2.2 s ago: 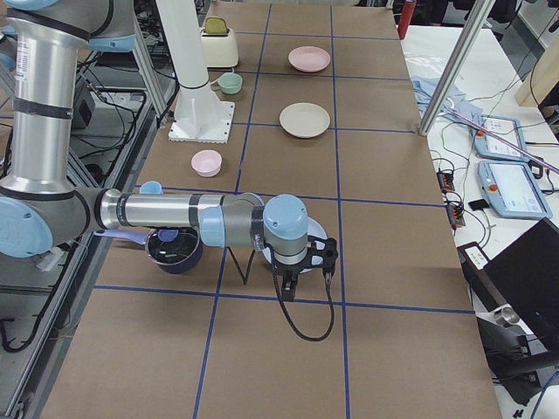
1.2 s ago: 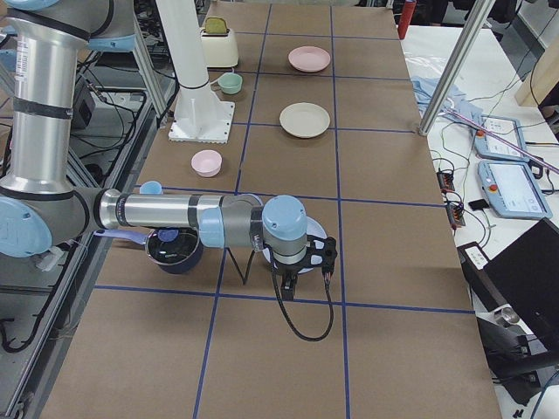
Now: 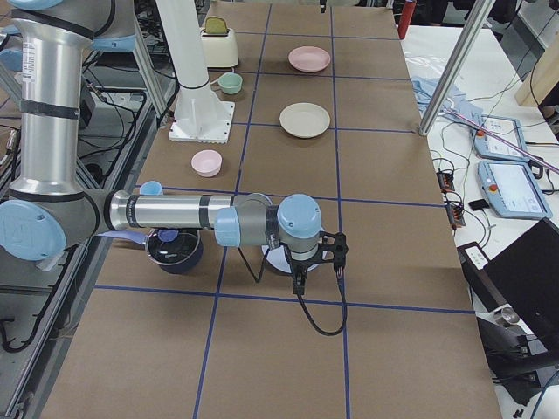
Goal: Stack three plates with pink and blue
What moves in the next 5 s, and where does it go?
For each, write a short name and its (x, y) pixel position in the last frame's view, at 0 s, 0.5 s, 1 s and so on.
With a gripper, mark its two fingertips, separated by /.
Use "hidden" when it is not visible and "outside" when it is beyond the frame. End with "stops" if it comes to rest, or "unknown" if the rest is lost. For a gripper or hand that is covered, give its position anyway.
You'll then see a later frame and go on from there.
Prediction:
pink plate: (309, 58) (309, 58) (309, 58) (309, 58) (310, 57) (314, 48) (318, 39) (320, 46) (320, 60) (316, 66) (313, 73)
robot's left gripper: (325, 11)/(323, 14) (315, 30)/(314, 34) (310, 43)/(309, 47) (307, 47)/(307, 50) (306, 49)/(306, 50) (307, 45)/(307, 45) (314, 31)/(314, 31) (320, 28)/(321, 29) (313, 49)/(313, 49) (308, 59)/(308, 59) (307, 62)/(307, 62)
robot's right gripper: (303, 256)/(300, 287) (303, 253)/(301, 284) (303, 250)/(301, 281) (303, 250)/(301, 281) (304, 250)/(302, 281) (308, 246)/(307, 277) (311, 239)/(311, 269) (308, 247)/(309, 274) (299, 255)/(300, 280) (294, 262)/(294, 283) (291, 267)/(291, 279)

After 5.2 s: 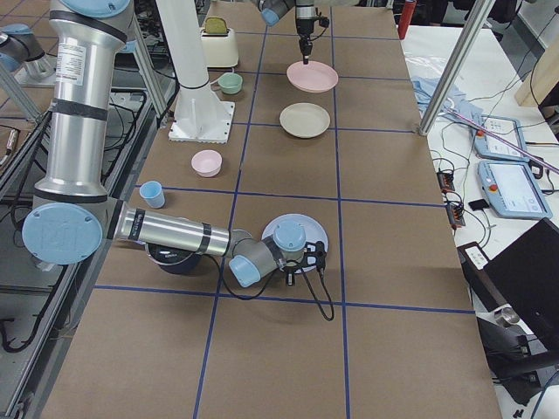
pink plate: (312, 76) (307, 86) (306, 101) (305, 117) stops
blue plate: (294, 244) (289, 237) (293, 218) (298, 197) (308, 185) (317, 161) (325, 136) (315, 125) (306, 114) stops
robot's left gripper: (306, 65)/(306, 65) (301, 75)/(301, 75) (298, 93)/(299, 93) (299, 97)/(300, 98) (298, 90)/(302, 95) (304, 76)/(306, 82) (311, 63)/(312, 70) (313, 58)/(313, 66) (315, 49)/(313, 58) (314, 47)/(312, 56) (314, 43)/(311, 52)
robot's right gripper: (290, 269)/(290, 276) (289, 262)/(289, 263) (295, 241)/(295, 242) (299, 224)/(299, 225) (307, 214)/(308, 215) (320, 186)/(319, 187) (319, 158)/(319, 159) (310, 133)/(310, 134) (301, 129)/(301, 130) (302, 129)/(302, 130) (308, 124)/(306, 134)

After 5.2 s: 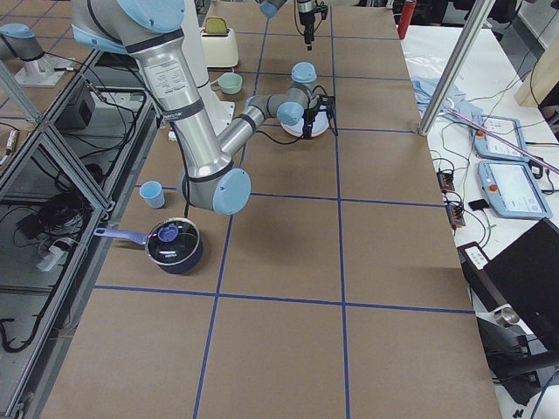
robot's left gripper: (313, 42)/(311, 50) (319, 26)/(314, 35) outside/(318, 9) outside outside outside outside stops
robot's right gripper: (312, 123)/(309, 139) (315, 144)/(316, 161) (317, 189)/(323, 209) (312, 227)/(321, 251) (303, 247)/(310, 273) (295, 257)/(298, 286) (284, 262)/(283, 293) (284, 264)/(281, 296) (288, 260)/(285, 292) stops

